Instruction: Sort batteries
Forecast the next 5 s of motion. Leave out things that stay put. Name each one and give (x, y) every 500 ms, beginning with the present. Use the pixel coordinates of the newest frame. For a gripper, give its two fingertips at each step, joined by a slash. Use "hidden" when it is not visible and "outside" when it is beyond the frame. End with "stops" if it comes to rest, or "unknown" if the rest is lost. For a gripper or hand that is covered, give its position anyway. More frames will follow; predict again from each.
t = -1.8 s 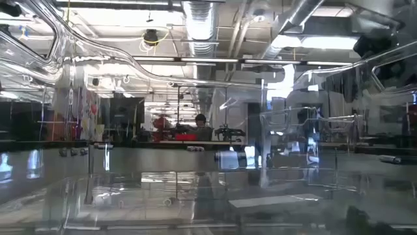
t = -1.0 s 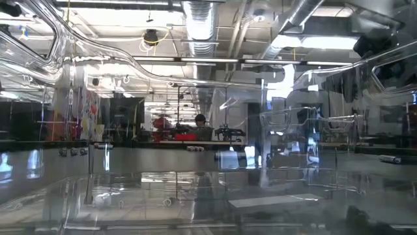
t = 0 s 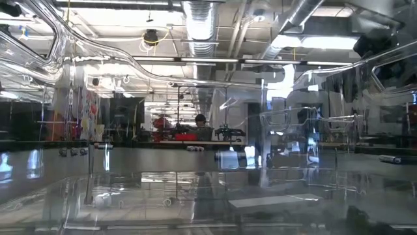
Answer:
robot's right gripper: (328, 83)/(323, 88) (328, 83)/(323, 88) (328, 83)/(323, 88) (328, 83)/(323, 88) (328, 83)/(323, 88) (328, 81)/(322, 87) (317, 58)/(315, 64) (302, 43)/(305, 49) (314, 62)/(323, 67) (339, 92)/(351, 94) (335, 117)/(347, 119)

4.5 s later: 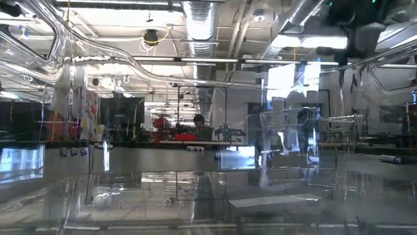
clear plastic bin: (310, 131) (307, 131) (304, 131) (300, 131) (297, 131) stops
robot's right gripper: (339, 92)/(351, 94) (335, 117)/(347, 119) (326, 133)/(336, 134) (322, 113)/(330, 115) (322, 122)/(330, 124) (307, 119)/(314, 121) (301, 116)/(308, 118) (282, 85)/(287, 88) (288, 91)/(290, 92) (297, 113)/(294, 114) (301, 140)/(299, 140)

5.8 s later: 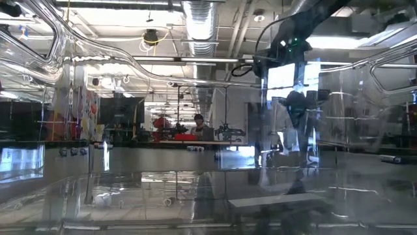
clear plastic bin: (319, 121) (338, 122) (343, 123) (339, 125) (336, 127) (329, 129) stops
robot's right gripper: (296, 127)/(296, 127) (294, 127)/(294, 127) (298, 127)/(298, 127) (295, 127)/(295, 127) (290, 127)/(296, 127) (278, 125)/(283, 126) (284, 126)/(290, 127) (283, 124)/(289, 125) (283, 93)/(288, 95) (280, 78)/(283, 80) (275, 71)/(277, 74)

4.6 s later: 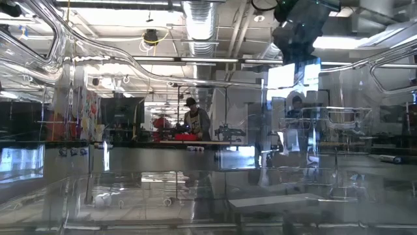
clear plastic bin: (208, 137) (208, 137) (208, 137) (208, 137) (208, 137) (208, 137) (208, 137) (206, 95) (201, 26) (227, 84) (230, 107)
robot's right gripper: (280, 77)/(283, 80) (271, 68)/(273, 71) (257, 51)/(257, 55) (257, 57)/(255, 61) (241, 45)/(228, 54) (218, 38)/(202, 54) (240, 122)/(220, 127) (230, 86)/(229, 86) (215, 47)/(215, 47) (241, 107)/(241, 107) (248, 121)/(248, 121)

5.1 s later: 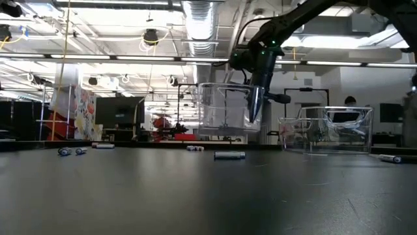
clear plastic bin: (229, 110) (234, 116) (238, 118) (240, 127) stops
robot's left gripper: outside outside outside outside outside outside outside outside (96, 1)/outside (110, 43)/(110, 35) (108, 37)/(109, 33)
robot's right gripper: (250, 121)/(250, 122) (260, 123)/(261, 123) (263, 123)/(265, 123) (262, 123)/(266, 123) (264, 119)/(269, 119) (261, 92)/(266, 92) (282, 46)/(286, 47) (310, 70)/(314, 71) (307, 72)/(312, 74) (303, 70)/(308, 72) (303, 70)/(308, 72)

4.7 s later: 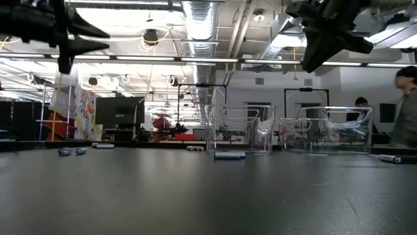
robot's left gripper: (109, 42)/(109, 34) (108, 33)/(109, 30) (112, 38)/(112, 38) (121, 61)/(121, 61) (124, 83)/(128, 81) (126, 98)/(128, 97) (108, 123)/(110, 124) (103, 137)/(104, 138) (107, 139)/(107, 141) (106, 142)/(106, 143) (99, 153)/(99, 154)
robot's right gripper: (303, 70)/(308, 72) (303, 69)/(308, 72) (318, 63)/(322, 66) (352, 57)/(355, 61) (360, 54)/(363, 58) (361, 55)/(363, 60) (359, 55)/(362, 60) (359, 55)/(361, 60) stops

